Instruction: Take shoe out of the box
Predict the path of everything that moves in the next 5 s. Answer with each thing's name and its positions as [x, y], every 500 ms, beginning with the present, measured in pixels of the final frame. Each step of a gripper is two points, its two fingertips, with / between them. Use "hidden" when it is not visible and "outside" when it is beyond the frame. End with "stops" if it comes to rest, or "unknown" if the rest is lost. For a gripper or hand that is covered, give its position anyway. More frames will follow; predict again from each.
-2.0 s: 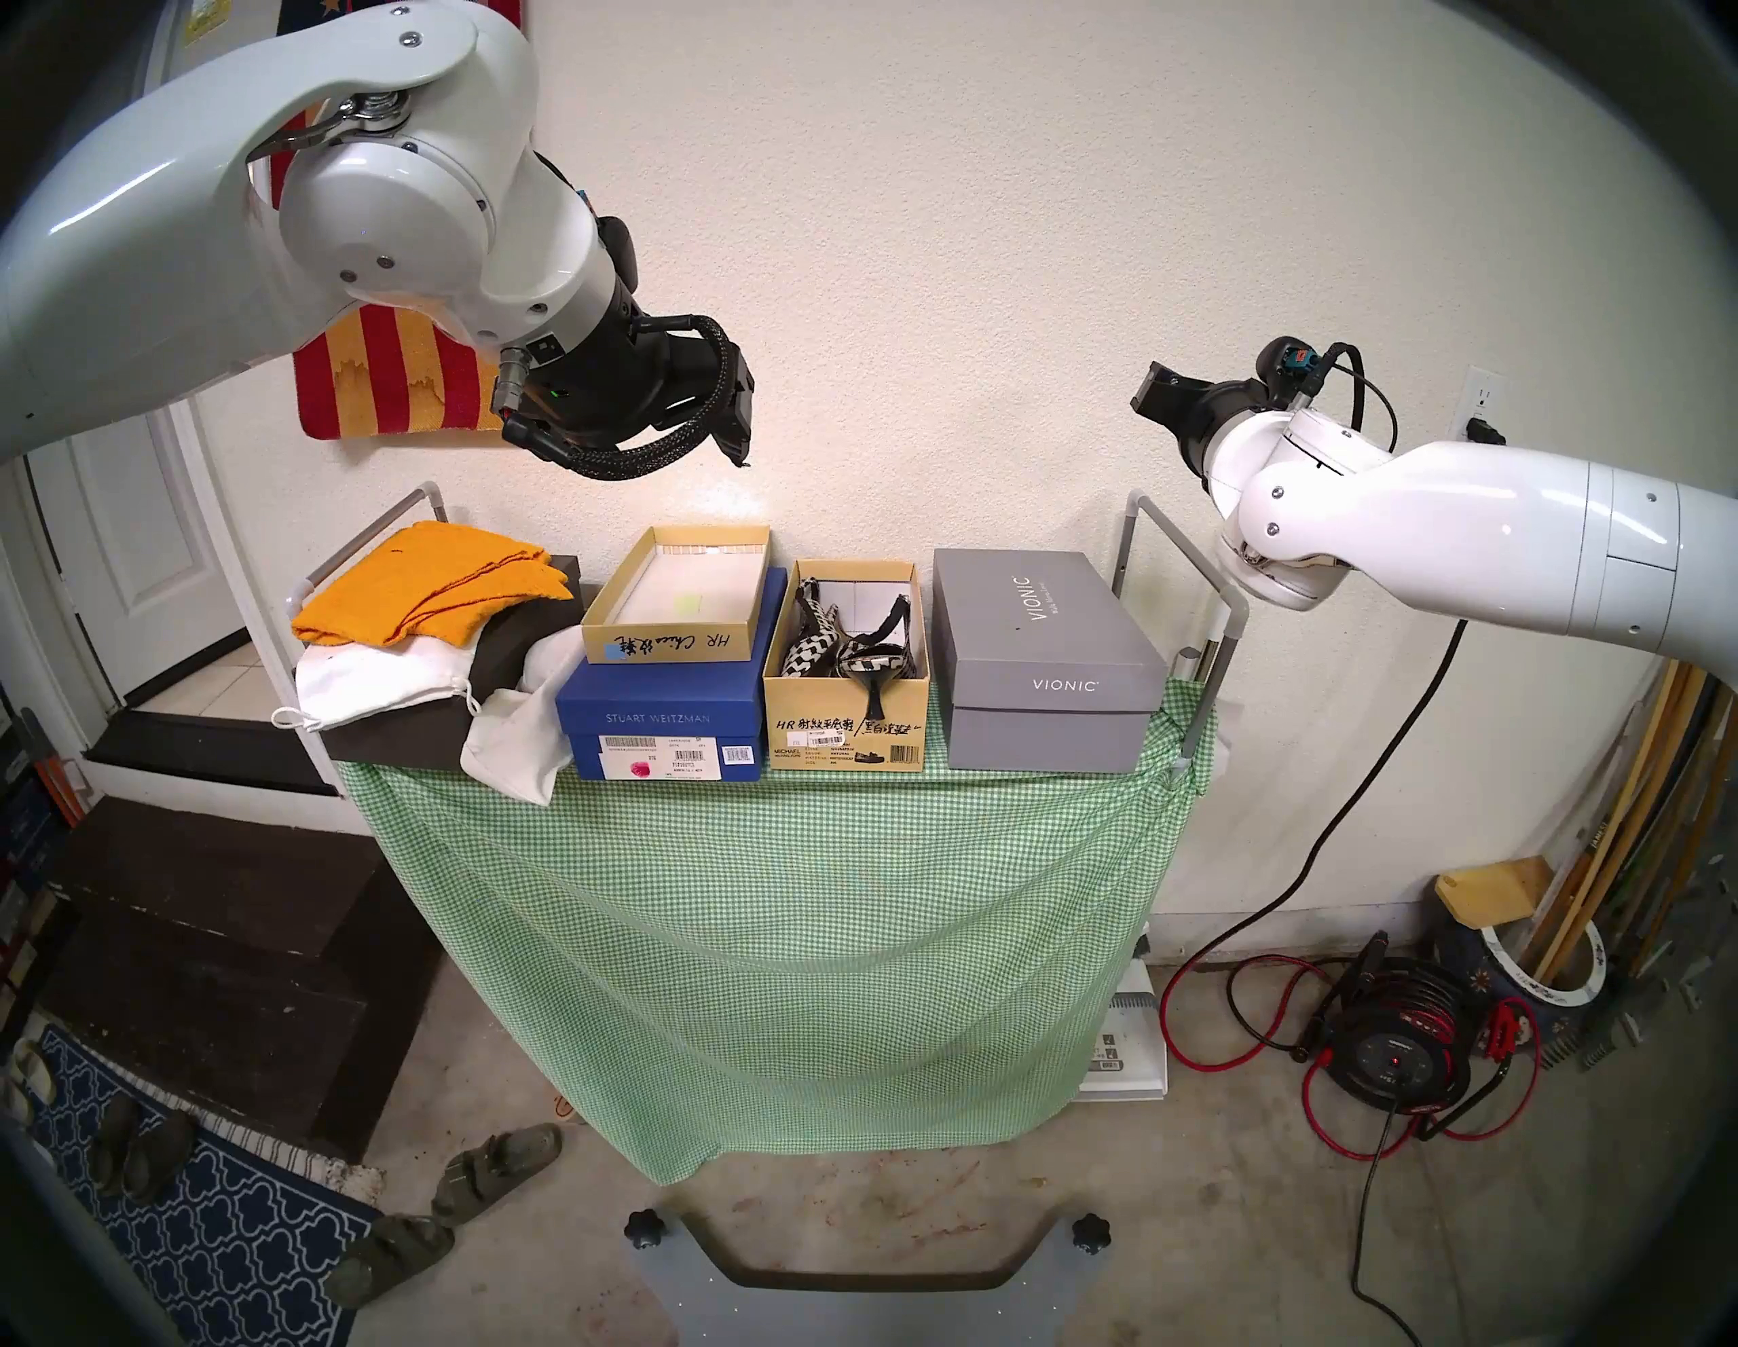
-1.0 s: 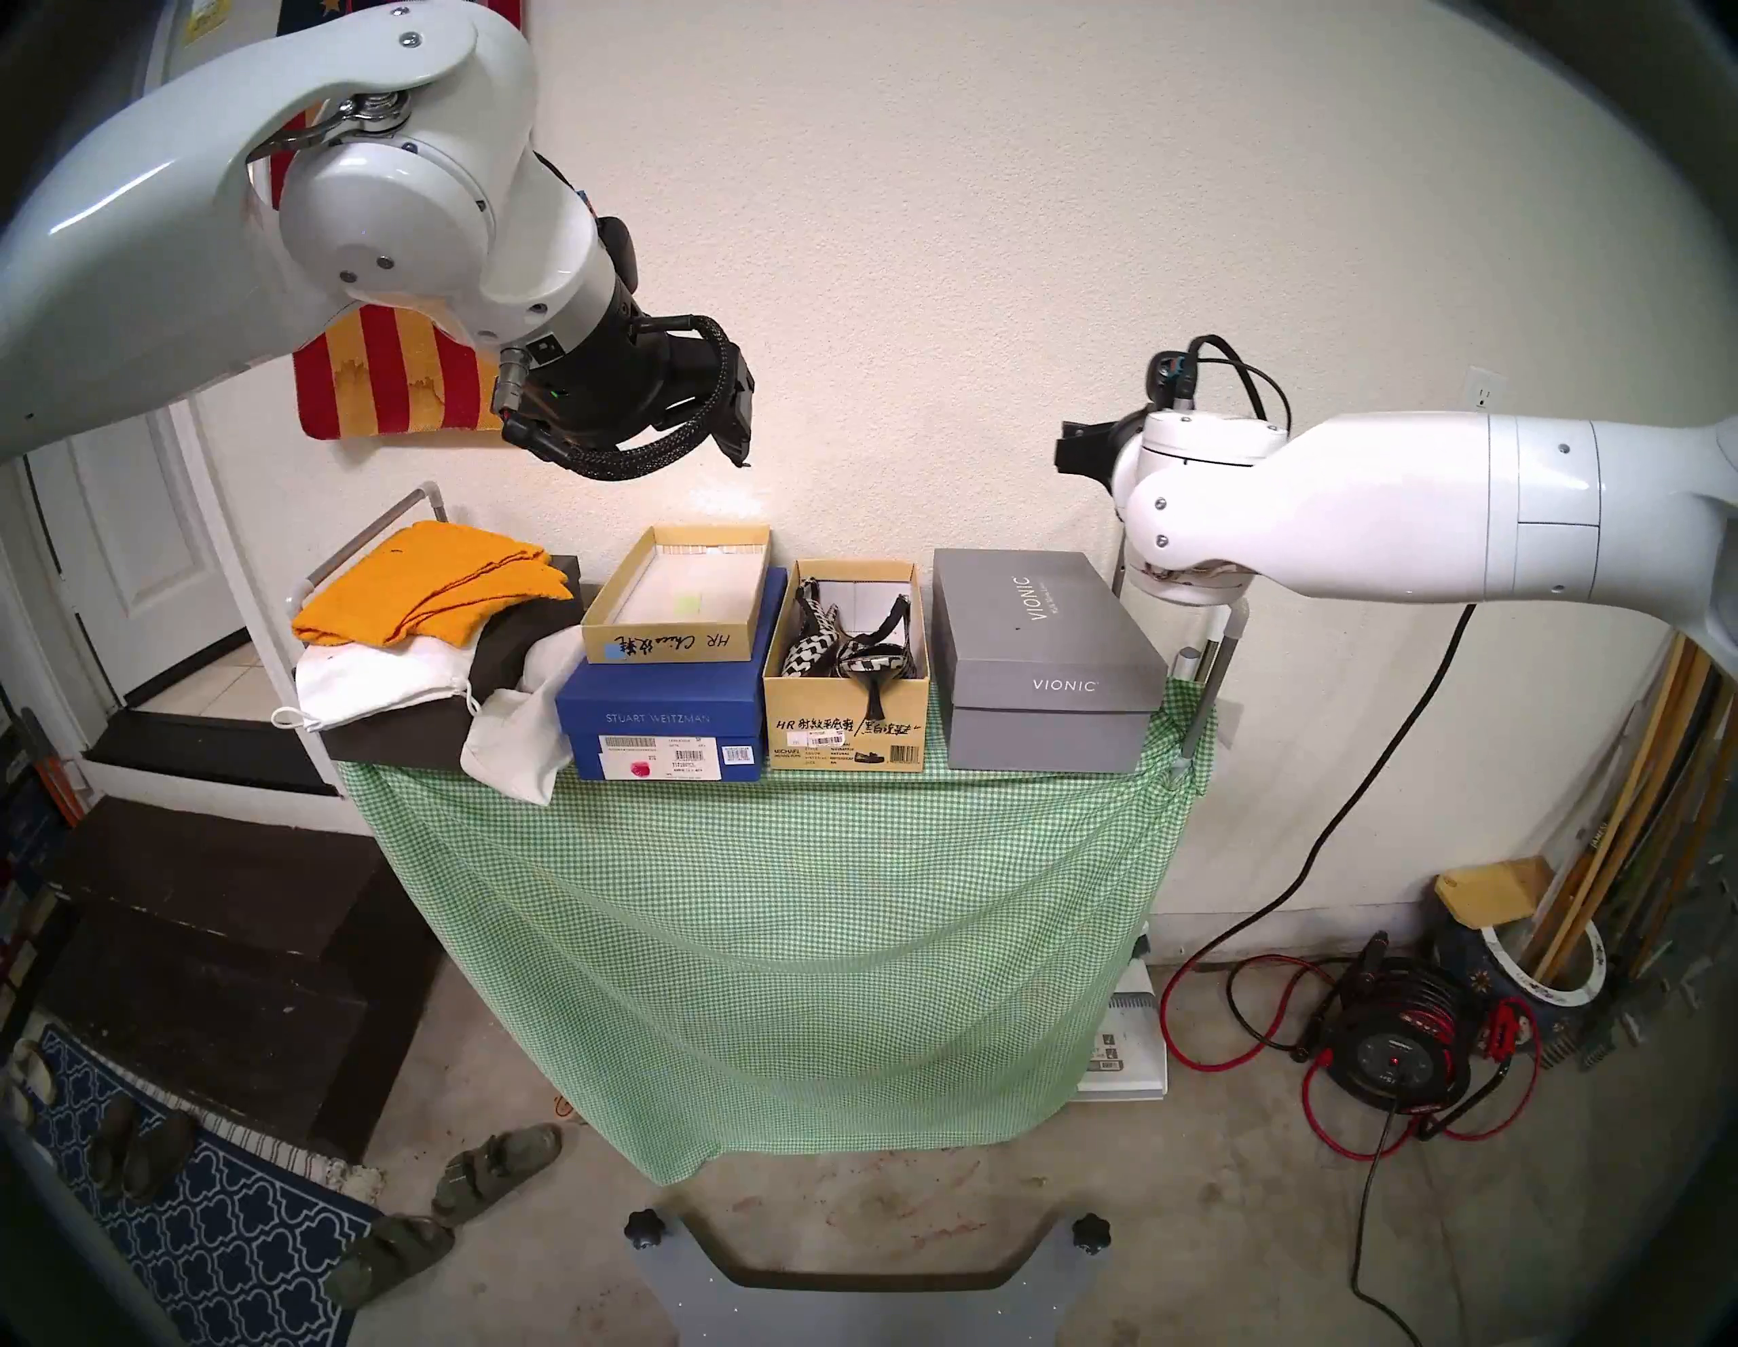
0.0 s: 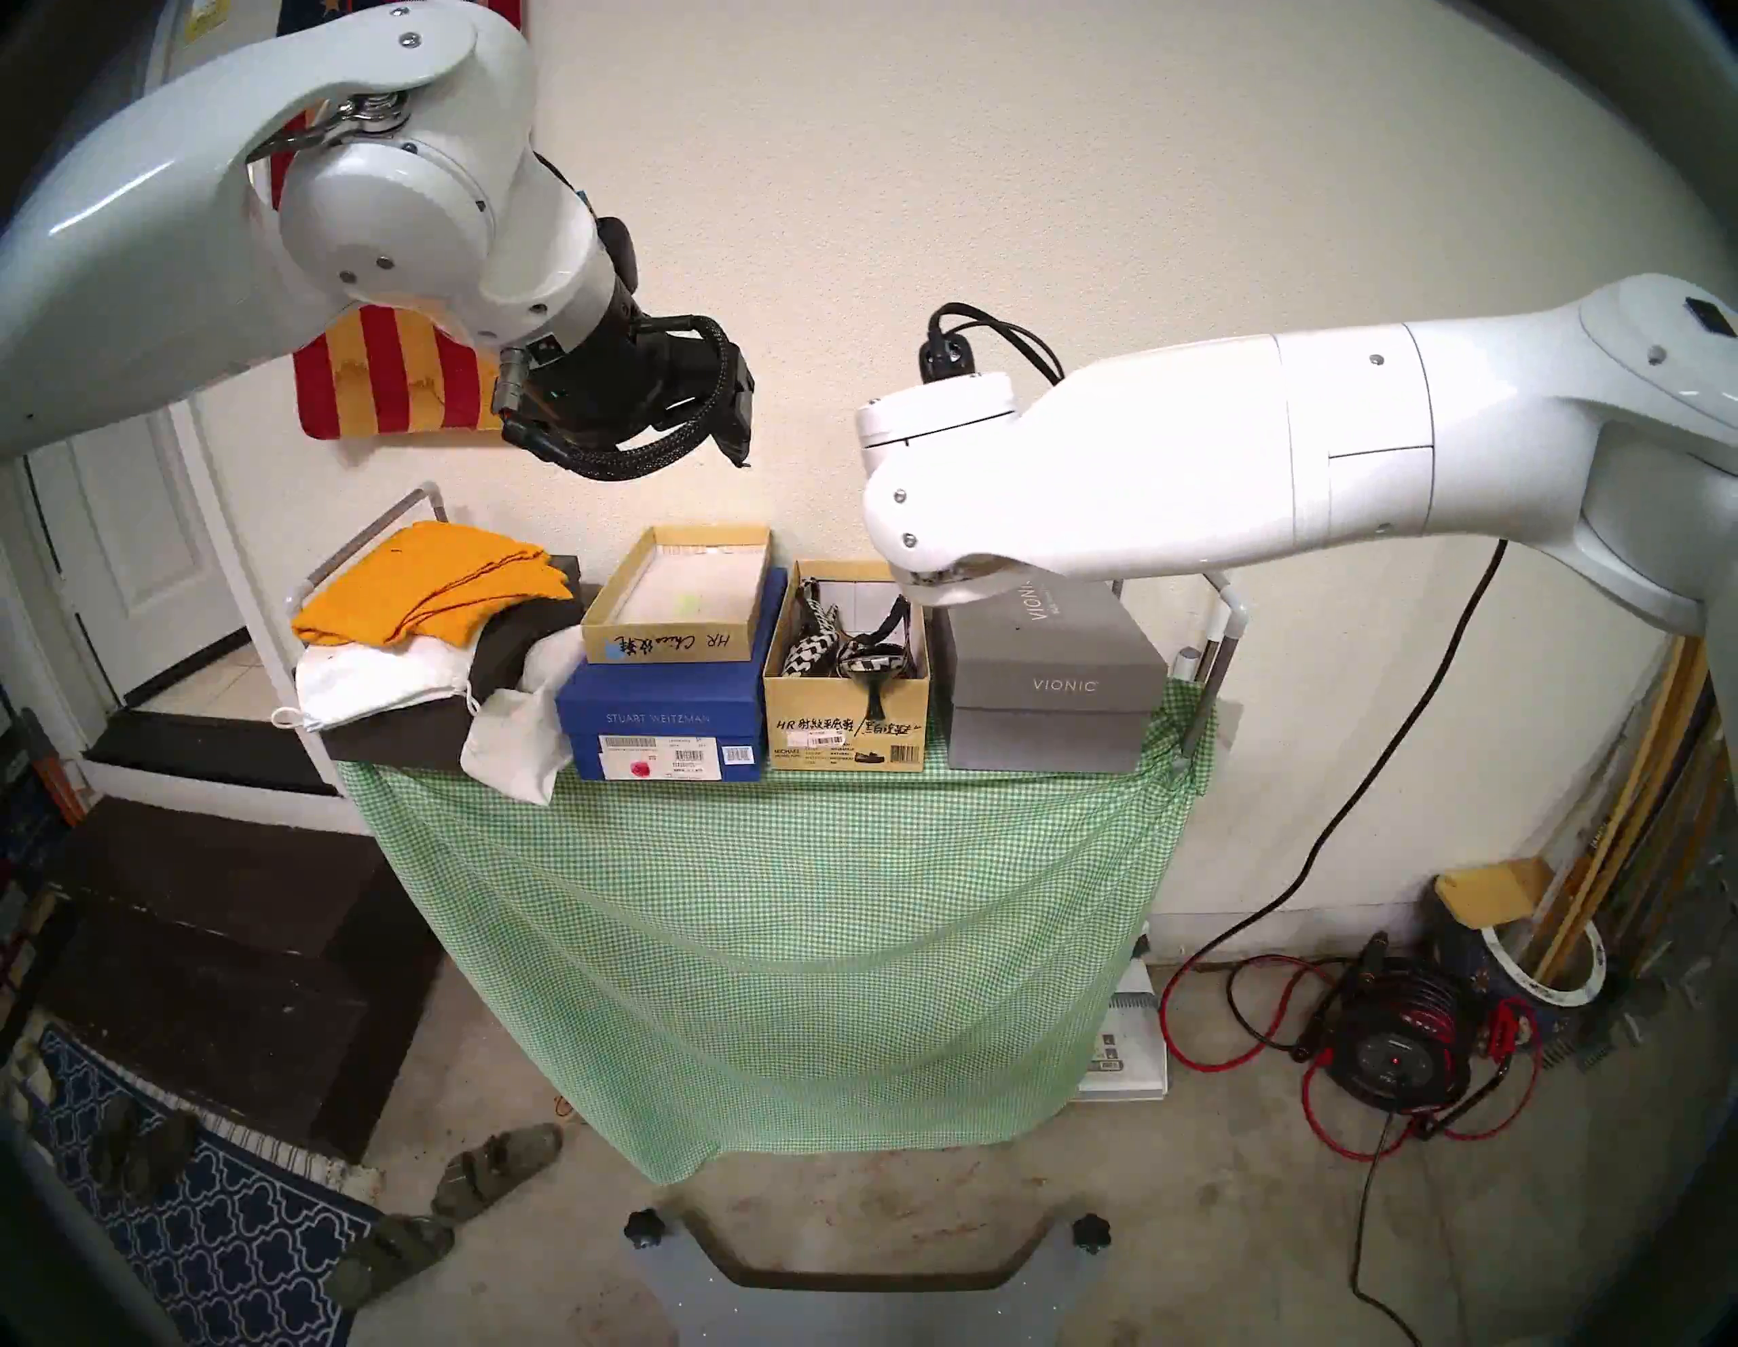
robot's right gripper: [1022, 434]/[930, 452] [913, 521]/[816, 549] [913, 575]/[818, 607] [923, 623]/[828, 657] [900, 666]/[807, 705] [910, 627]/[816, 669] [945, 574]/[850, 606] [939, 582]/[847, 605] [906, 598]/[892, 602] [947, 587]/[895, 599] [902, 592]/[871, 600]

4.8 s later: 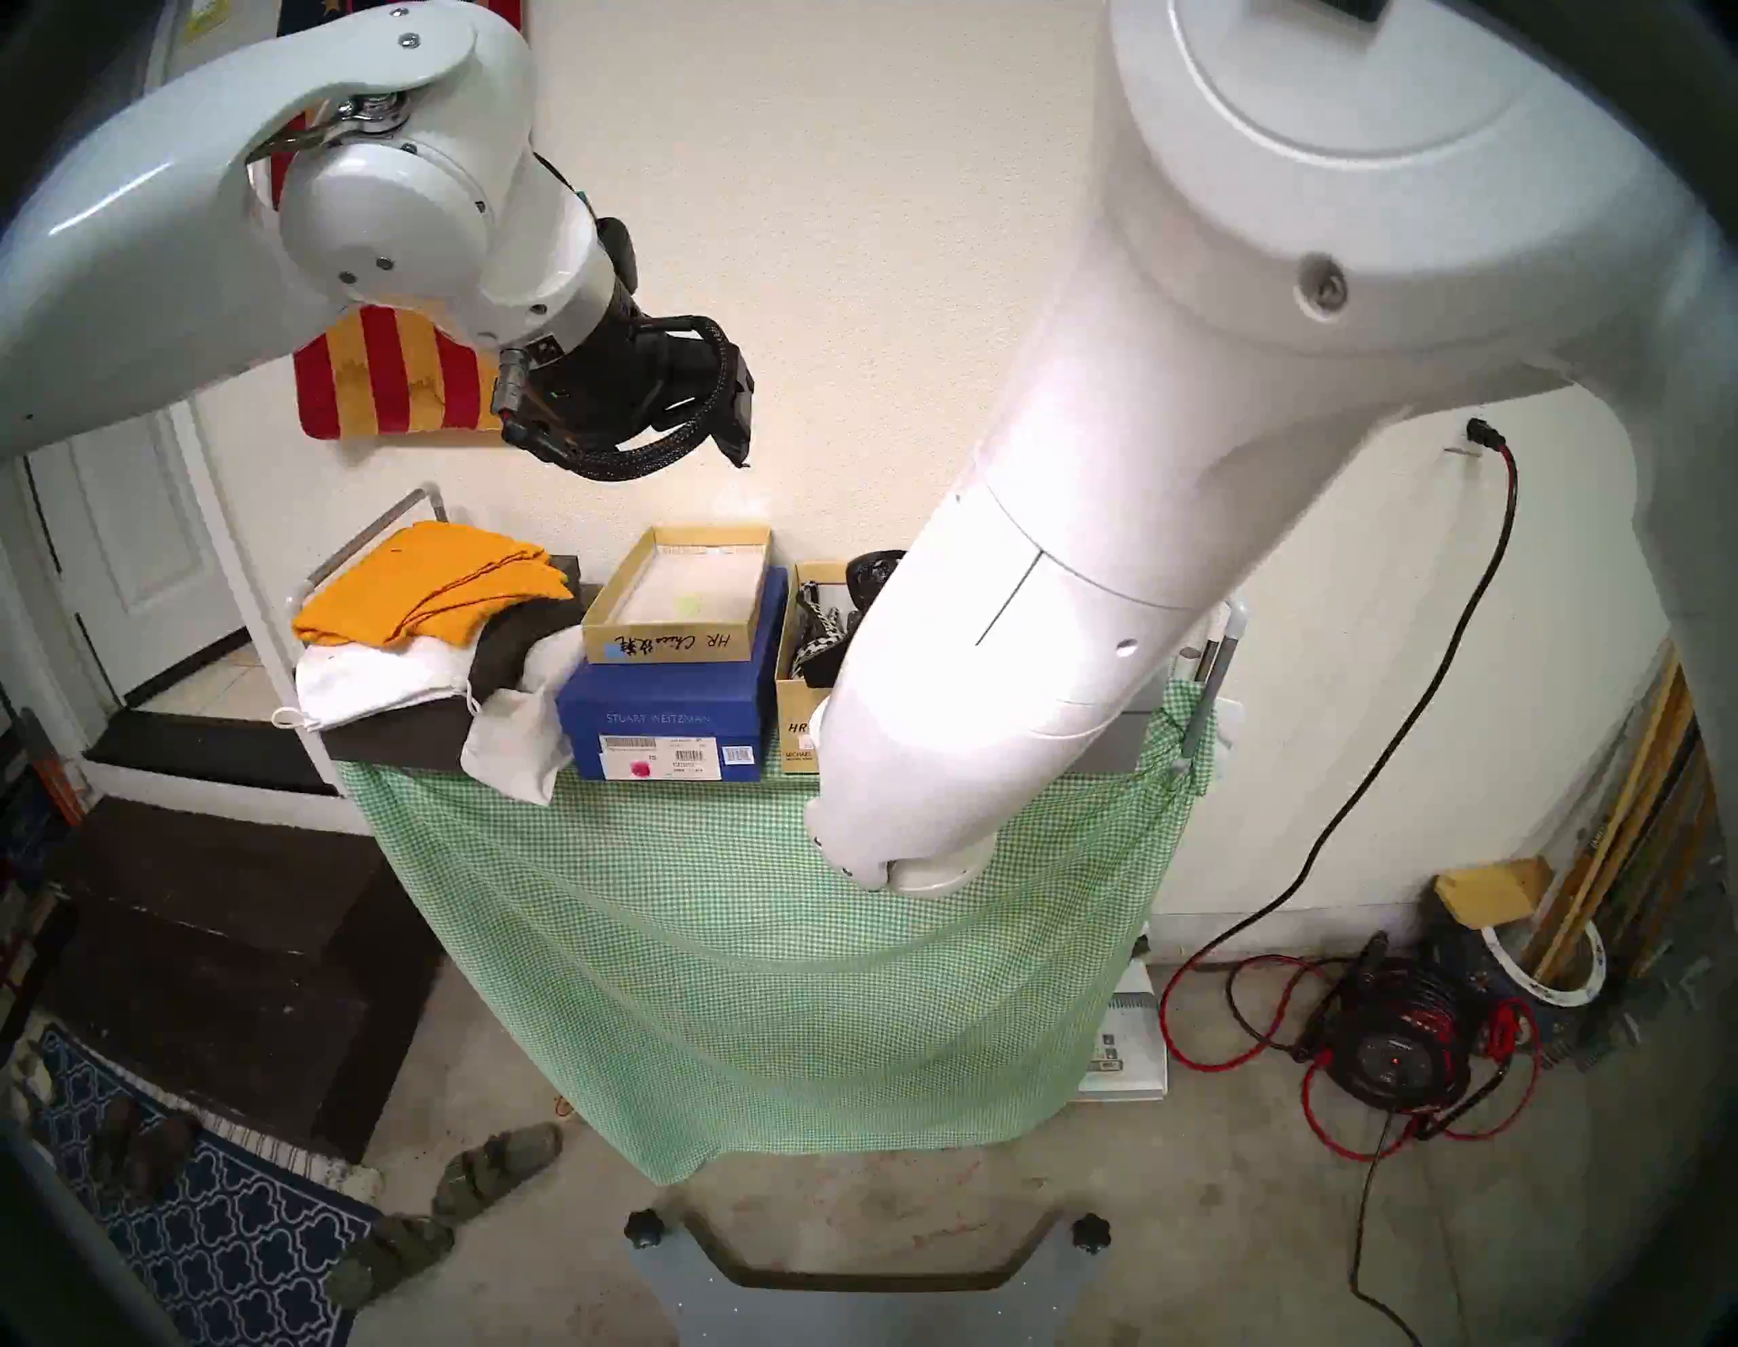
robot's right gripper: [932, 587]/[865, 604] [896, 594]/[868, 602] [883, 567]/[877, 569] [844, 558]/[838, 559] [831, 553]/[826, 554] [841, 552]/[835, 554] [869, 562]/[864, 562] [928, 578]/[923, 578] [942, 568]/[937, 569] [874, 556]/[869, 556] [864, 533]/[859, 534]

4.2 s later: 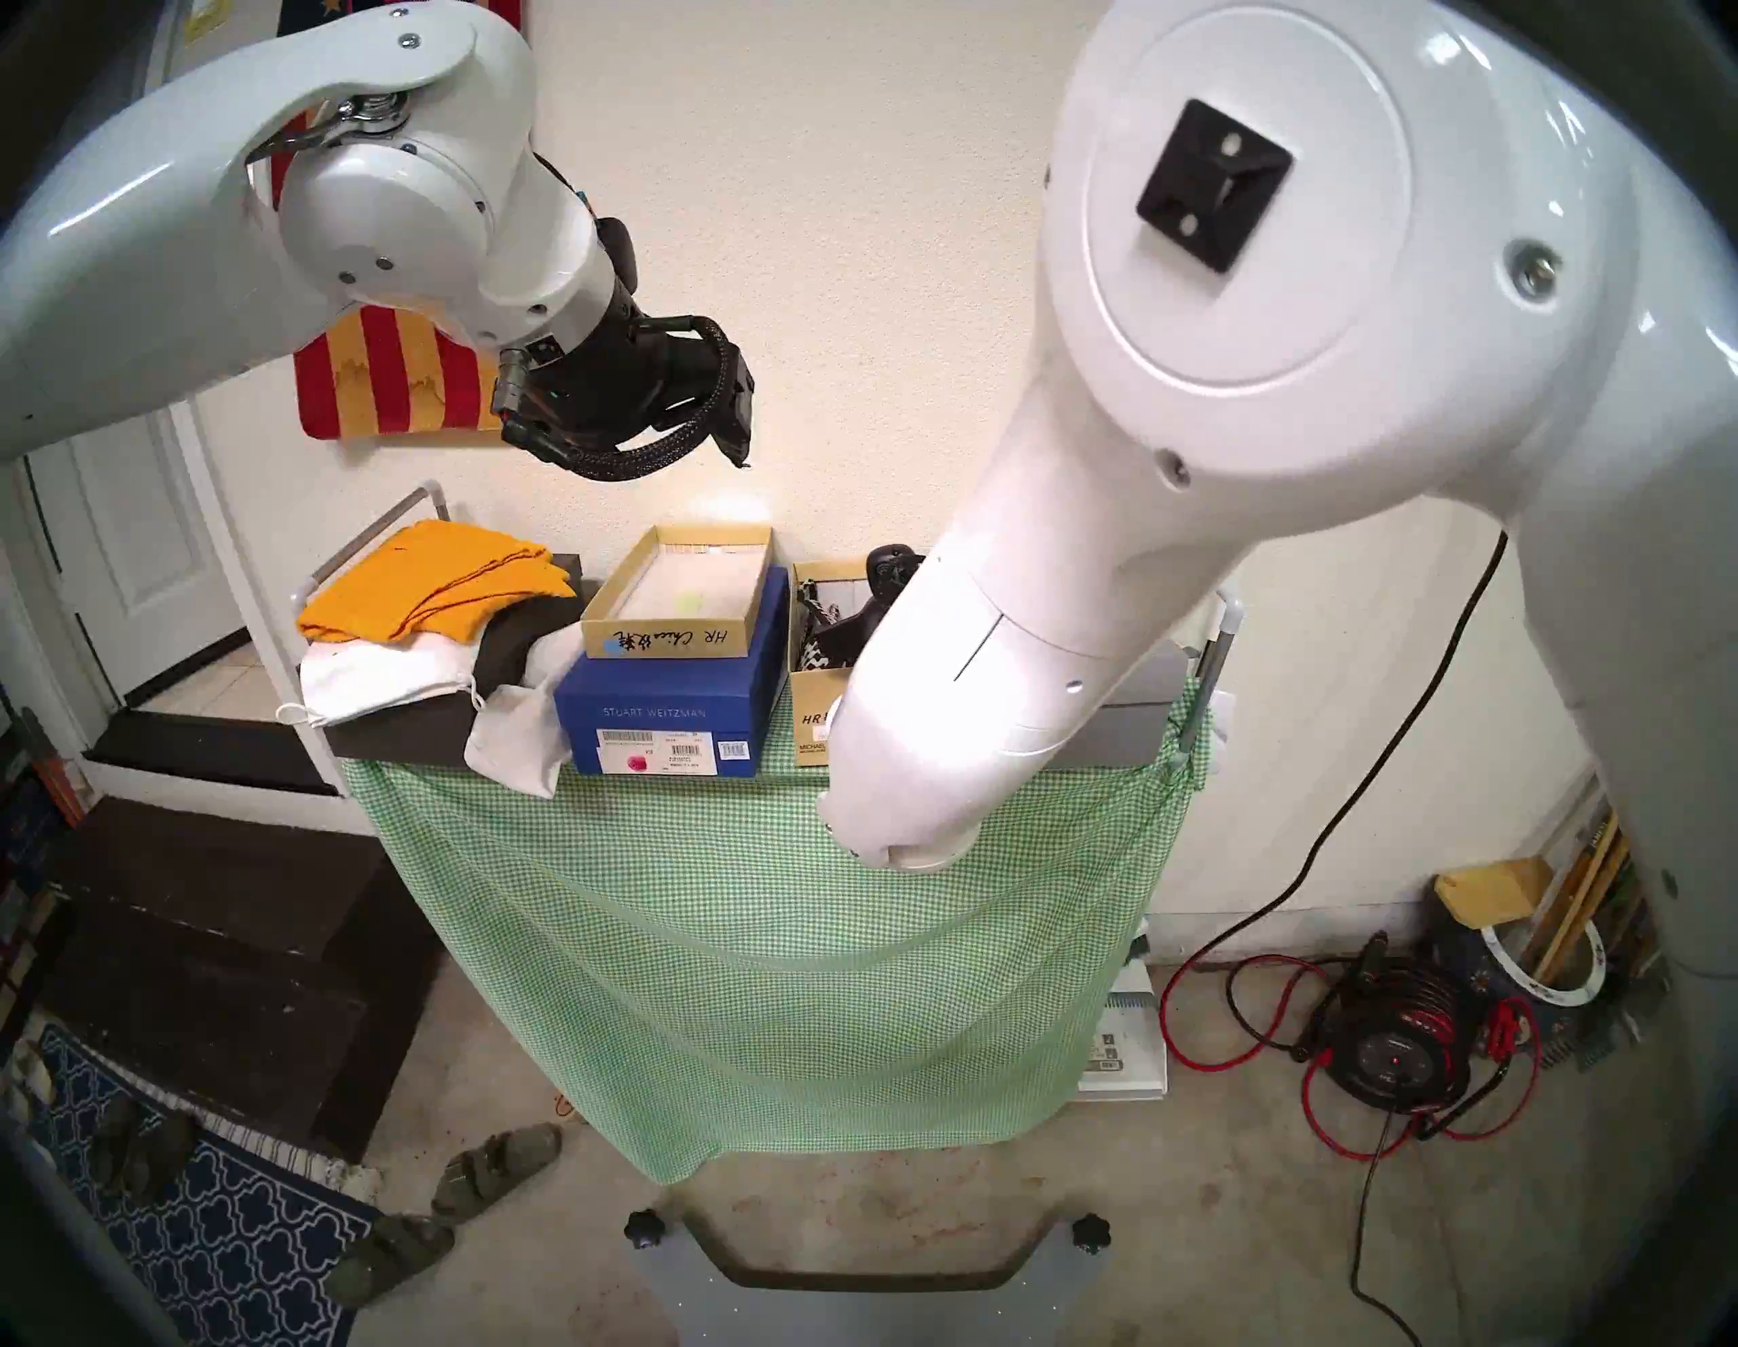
patterned high-heeled shoe: [826, 630] [820, 617] [815, 605] [812, 597] [814, 596] [820, 603] hidden hidden [828, 641] stops
tan open shoebox: [866, 665] [859, 651] [852, 636] [848, 627] [849, 626] [855, 636] hidden [861, 673] stops
robot's left gripper: [629, 464]/[735, 453] [629, 464]/[735, 453] [629, 464]/[735, 453] [629, 464]/[735, 454] [629, 464]/[735, 454] [634, 464]/[737, 467] [646, 517]/[739, 521] [648, 490]/[738, 489] [649, 461]/[738, 452] stops
robot's right gripper: [915, 564]/[911, 565] [870, 551]/[865, 551] [866, 508]/[861, 509] [886, 479]/[881, 480] [898, 461]/[893, 462] [875, 461]/[870, 462] [849, 474]/[844, 474] [863, 437]/[858, 438] [932, 346]/[928, 348] [1024, 363]/[1020, 364] [1060, 490]/[1056, 491]

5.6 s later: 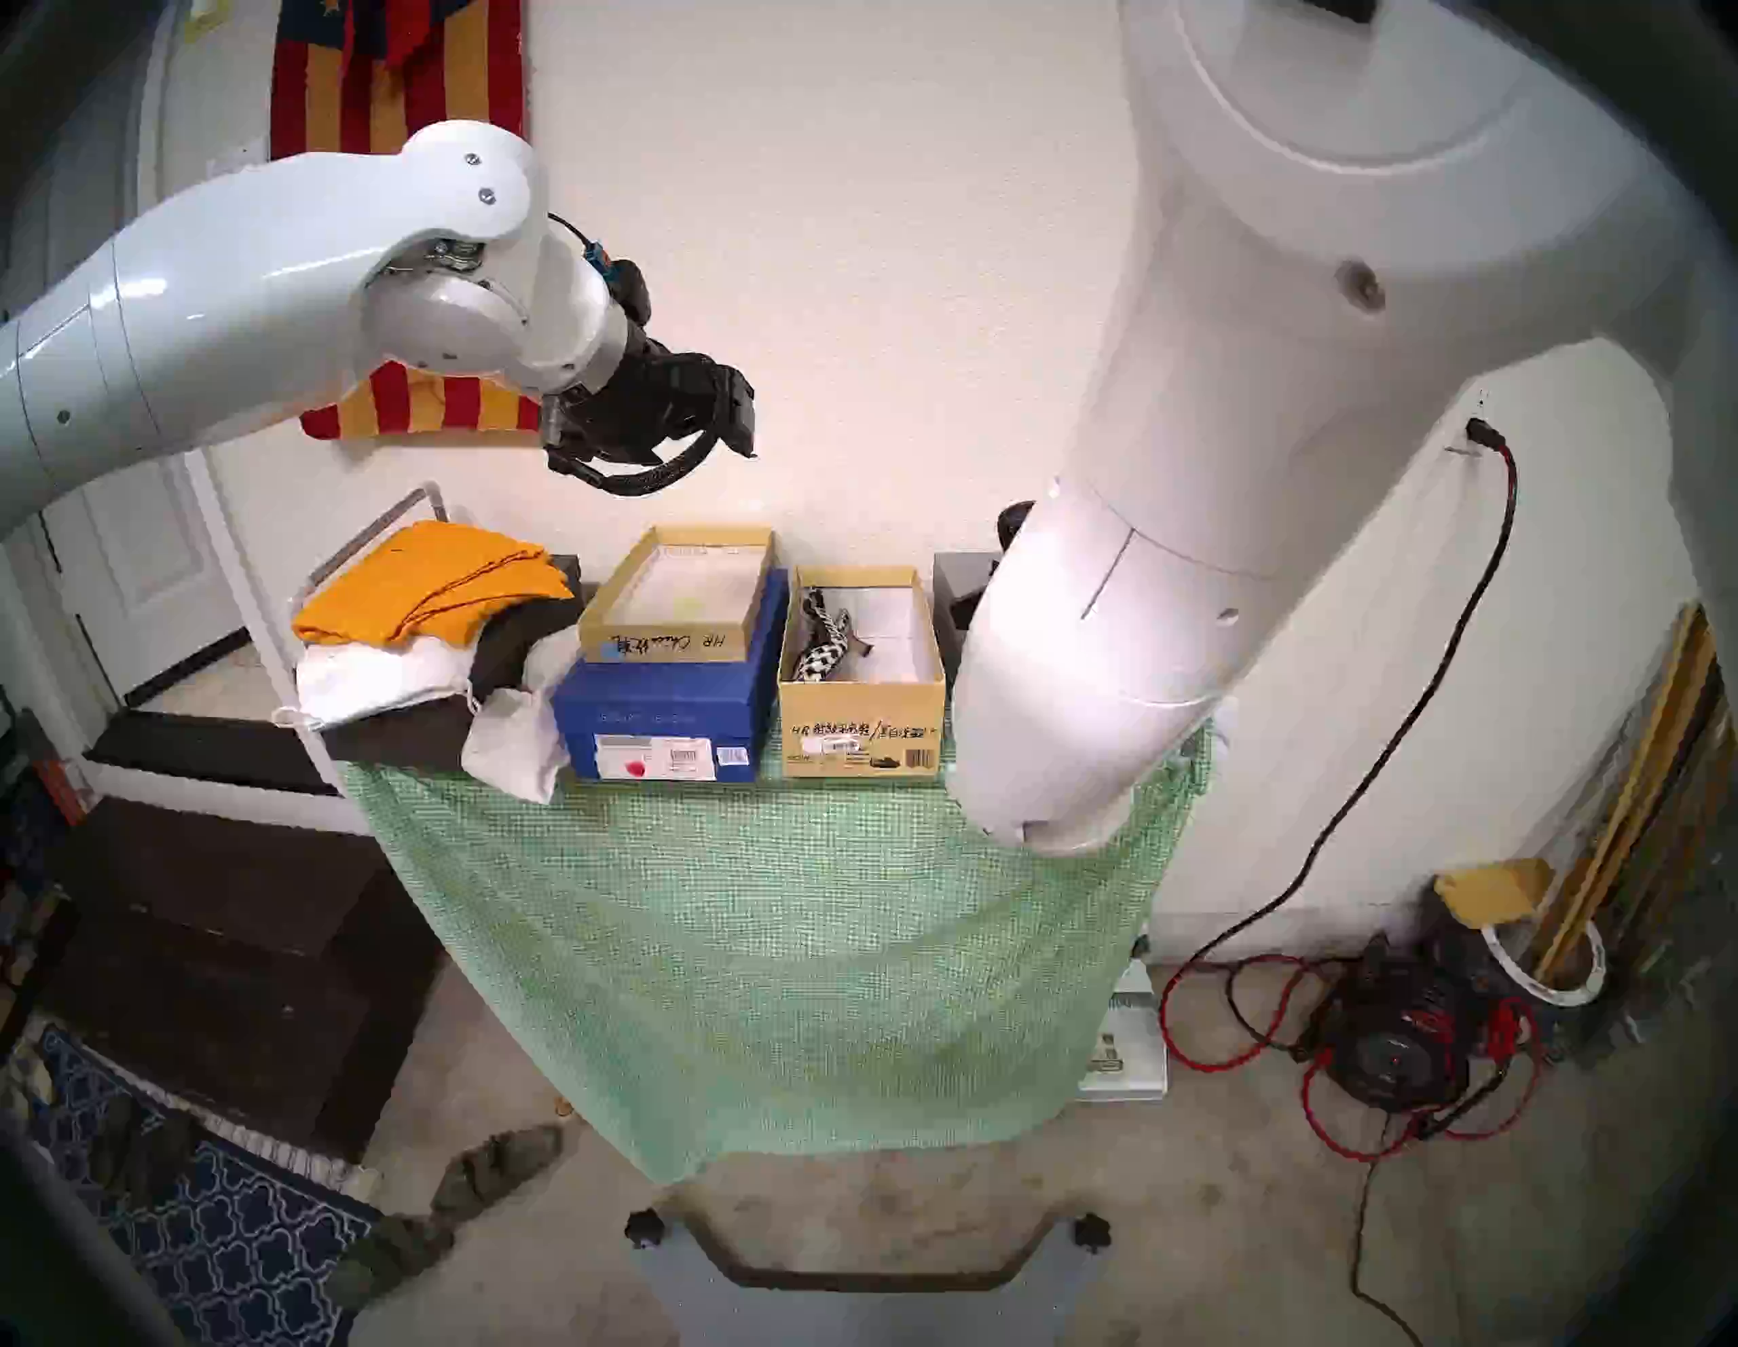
patterned high-heeled shoe: hidden hidden hidden [1059, 557] [1071, 562] [1094, 568] [1097, 568] [1083, 565] stops
robot's right gripper: [1055, 530]/[1050, 531] [988, 512]/[984, 512] [1027, 515]/[1023, 515] [1115, 552]/[1111, 552] [1211, 581]/[1127, 590] [1259, 595]/[1171, 603] [1271, 609]/[1186, 616] [1297, 614]/[1208, 620] [1396, 585]/[1297, 585] [1506, 580]/[1402, 572] [1547, 584]/[1445, 567]

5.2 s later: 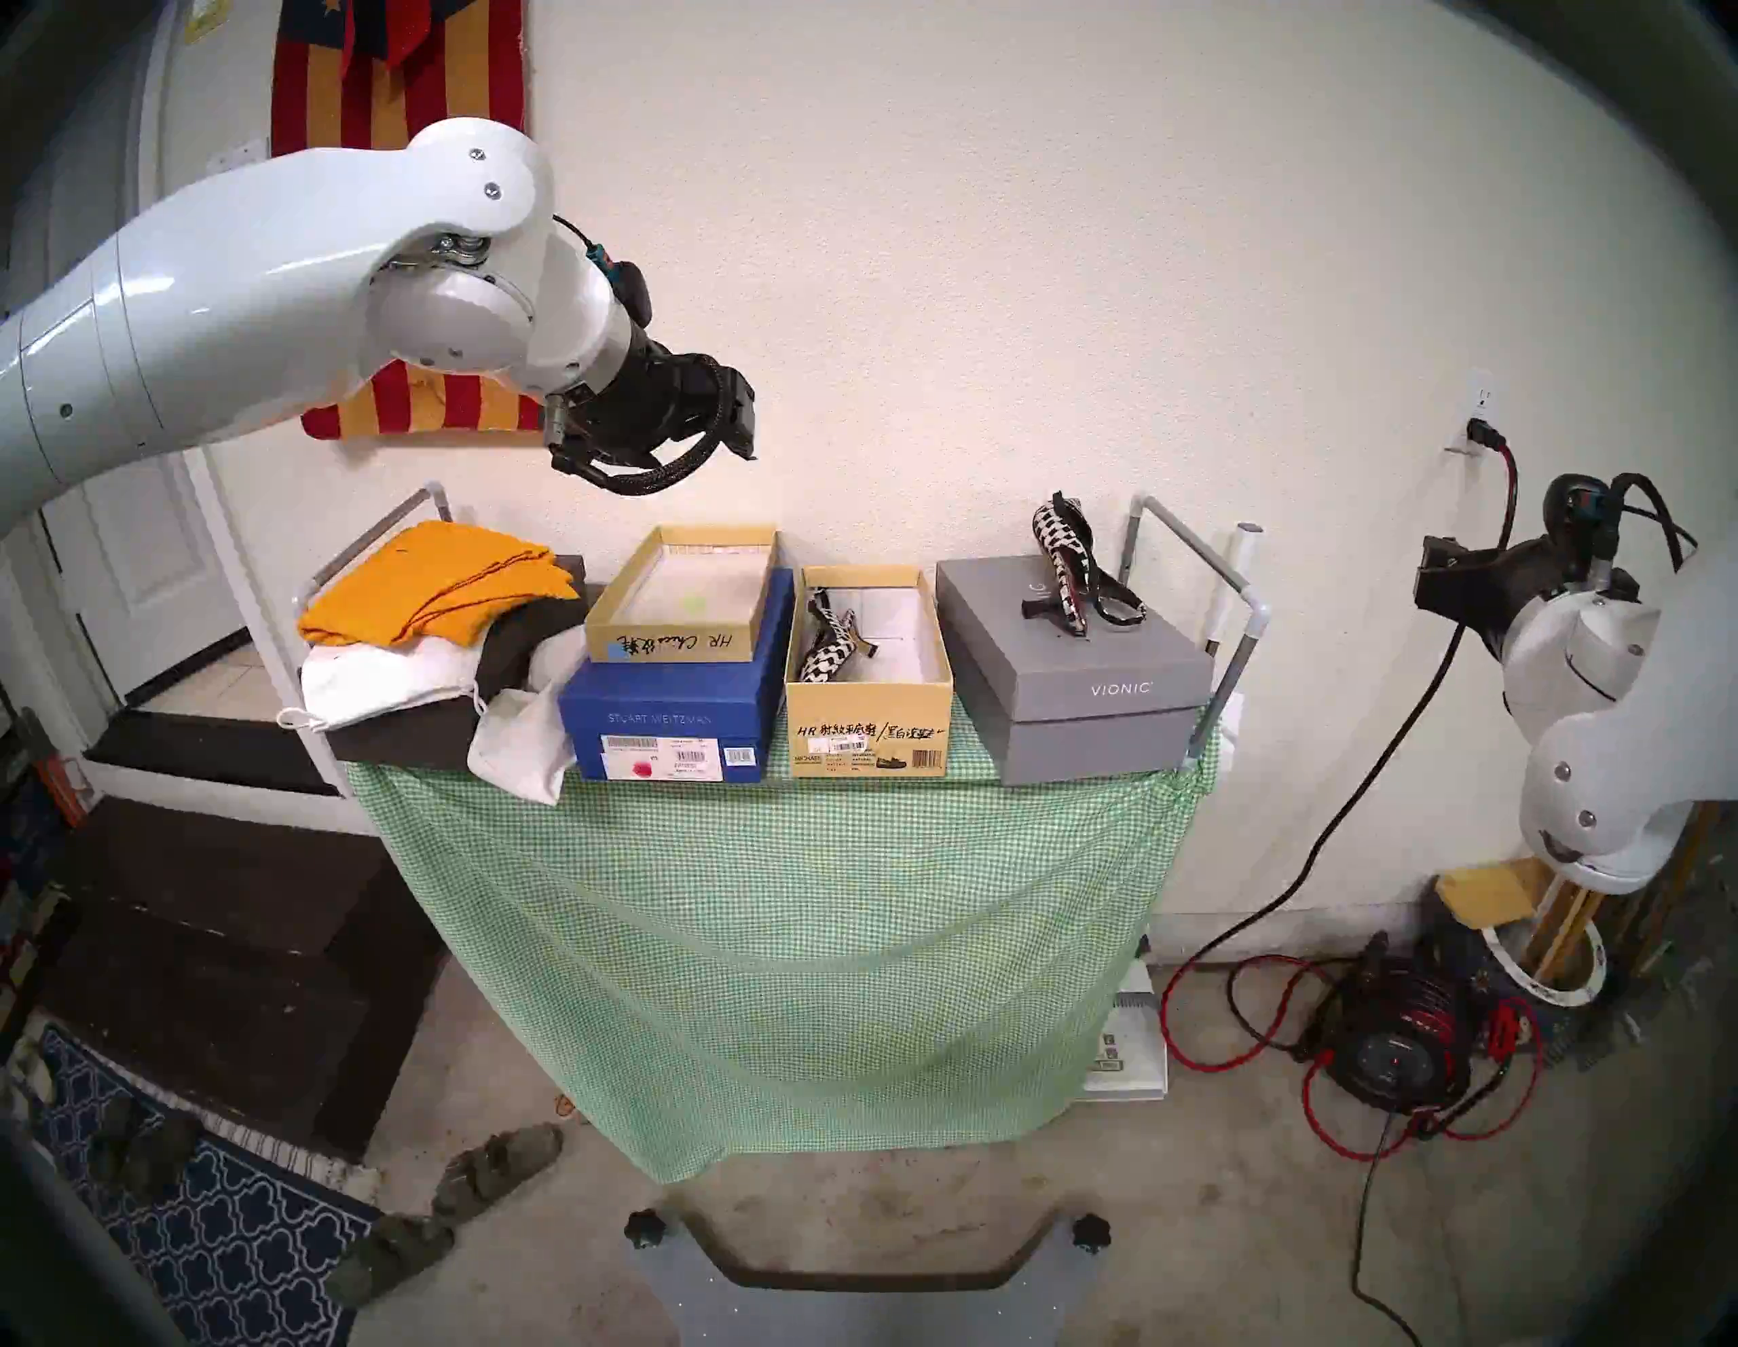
patterned high-heeled shoe: [834, 641] [834, 641] [834, 641] [834, 641] [834, 641] [834, 641] [835, 642] [838, 644] [842, 646] [843, 610] [843, 571]
tan open shoebox: [869, 673] [869, 673] [869, 673] [869, 673] [869, 673] [869, 673] [869, 673] [869, 673] [869, 673] [869, 648] [868, 617]
robot's left gripper: [654, 456]/[743, 446] [646, 432]/[735, 420] [723, 460]/[813, 459] [766, 490]/[856, 496] [760, 572]/[843, 582] [789, 605]/[870, 611] [815, 611]/[895, 609] [816, 650]/[893, 649] [846, 658]/[869, 658] [845, 628]/[863, 628] [846, 583]/[863, 582]
robot's right gripper: [1556, 568]/[1456, 547] [1563, 543]/[1468, 517] [1563, 540]/[1471, 512] [1562, 540]/[1471, 510] [1560, 539]/[1469, 509] [1558, 538]/[1468, 507] [1556, 536]/[1467, 505] stops

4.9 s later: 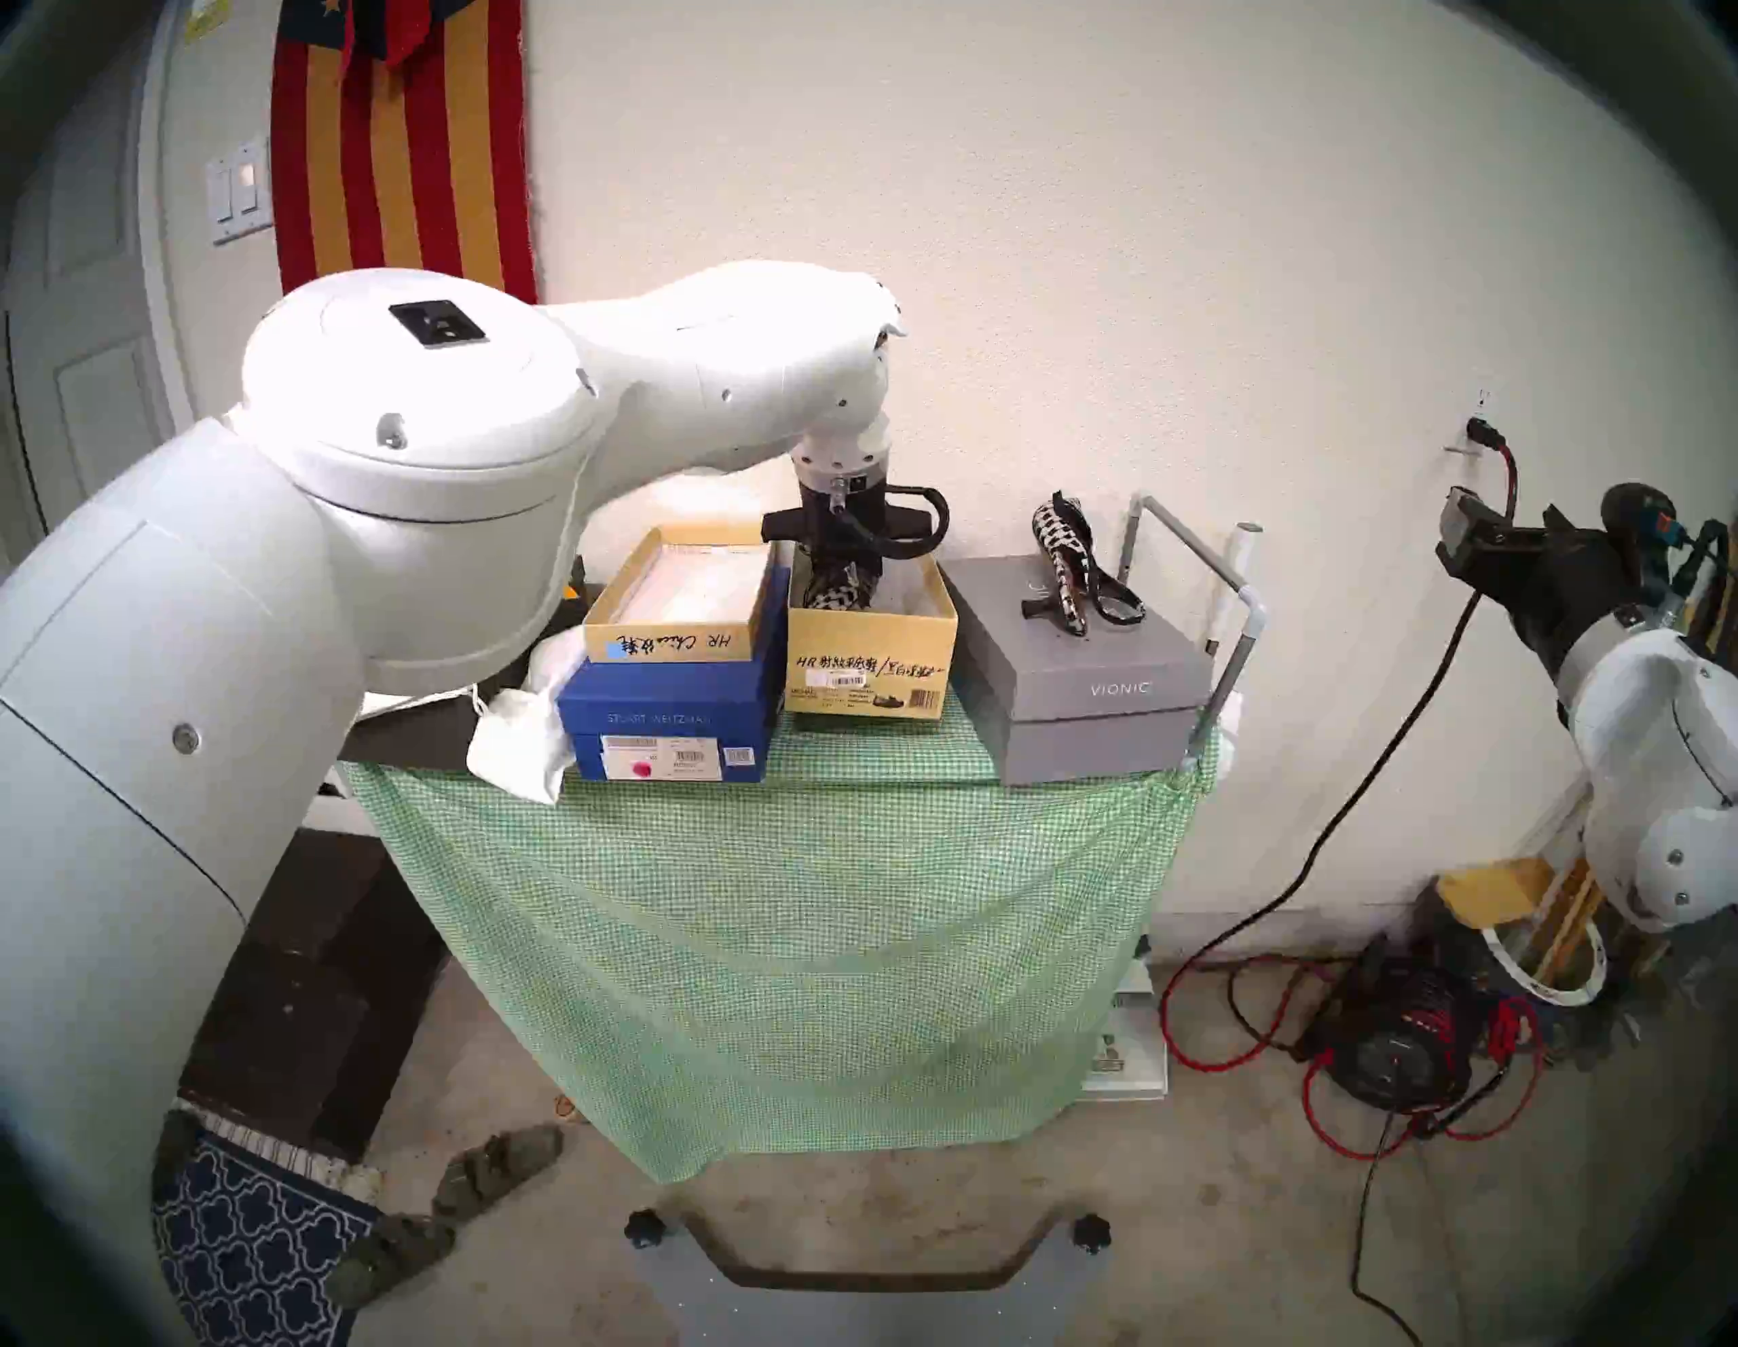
patterned high-heeled shoe: [844, 581] [838, 560] [834, 581] [843, 554] [851, 605] [847, 587] [848, 538] [844, 504] stops
tan open shoebox: [869, 627] [864, 608] [858, 633] [842, 610] [830, 638] [830, 639] [834, 601] [832, 566] stops
tan shoebox lid: [684, 595] [684, 595] [684, 595] [668, 592] [635, 594] stops
robot's left gripper: [843, 594]/[861, 594] [829, 601]/[847, 600] [836, 594]/[853, 592] [846, 519]/[862, 516] [847, 631]/[859, 632] [849, 599]/[861, 598] [860, 528]/[872, 526] [853, 509]/[865, 506] stops
robot's right gripper: [1548, 528]/[1462, 496] [1545, 528]/[1459, 496] [1543, 527]/[1458, 495] [1542, 525]/[1457, 494] [1541, 526]/[1457, 494] [1539, 523]/[1456, 491] [1538, 521]/[1456, 489] [1536, 516]/[1454, 486] [1524, 487]/[1440, 458] [1390, 418]/[1292, 428] [1249, 449]/[1153, 492]

